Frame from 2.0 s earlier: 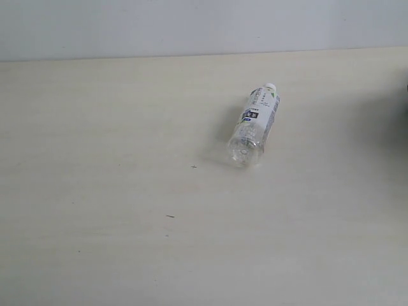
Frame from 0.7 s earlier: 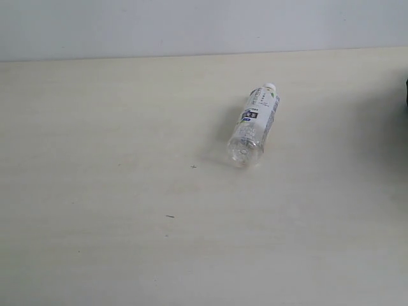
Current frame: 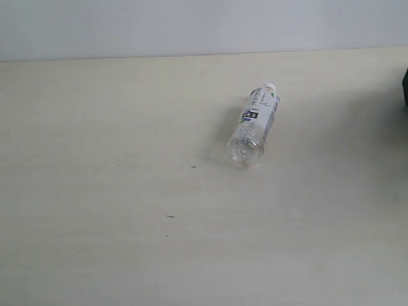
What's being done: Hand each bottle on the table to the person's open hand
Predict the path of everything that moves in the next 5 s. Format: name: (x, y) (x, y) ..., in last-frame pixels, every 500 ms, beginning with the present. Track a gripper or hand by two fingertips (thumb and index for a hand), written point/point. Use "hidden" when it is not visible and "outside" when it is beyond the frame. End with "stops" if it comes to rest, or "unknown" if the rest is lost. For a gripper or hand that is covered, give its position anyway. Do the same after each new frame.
white-label clear bottle: (254, 126) (254, 126) (254, 126) (254, 126) (254, 126) (254, 126) (254, 126) (257, 126) (262, 127) (260, 122) (247, 110)
person's hand: outside (330, 3)/(293, 8) (259, 17)/(217, 38) (257, 21)/(216, 39) (252, 24)/(215, 39) (253, 24)/(217, 38) (253, 26)/(217, 38) (252, 26)/(218, 37) (253, 26)/(218, 36) (254, 23)/(219, 32) (254, 21)/(220, 30)
robot's right gripper: outside outside (378, 127)/(381, 128) (290, 100)/(314, 104) (278, 95)/(302, 100) (235, 114)/(274, 123) (230, 117)/(275, 131) (236, 126)/(280, 138) (244, 130)/(279, 138) (257, 132)/(293, 137) (229, 132)/(265, 130)

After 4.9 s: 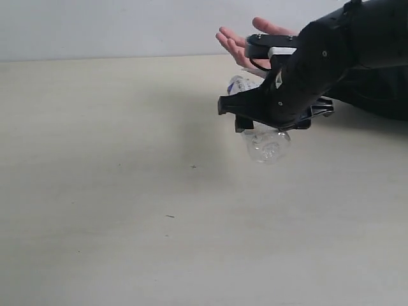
white-label clear bottle: (258, 119) (207, 75) (305, 3) (274, 49) (267, 59) (267, 60) hidden hidden hidden hidden hidden
person's hand: (254, 20)/(221, 29) (255, 23)/(220, 33) (255, 25)/(220, 34) (256, 27)/(224, 35) (260, 28)/(225, 36) (265, 29)/(227, 37) outside outside outside outside outside
robot's right gripper: (236, 129)/(273, 129) (191, 88)/(226, 82) outside (249, 65)/(283, 64) (248, 68)/(285, 64) (245, 51)/(299, 42) (332, 51)/(332, 51) (407, 45)/outside outside outside outside

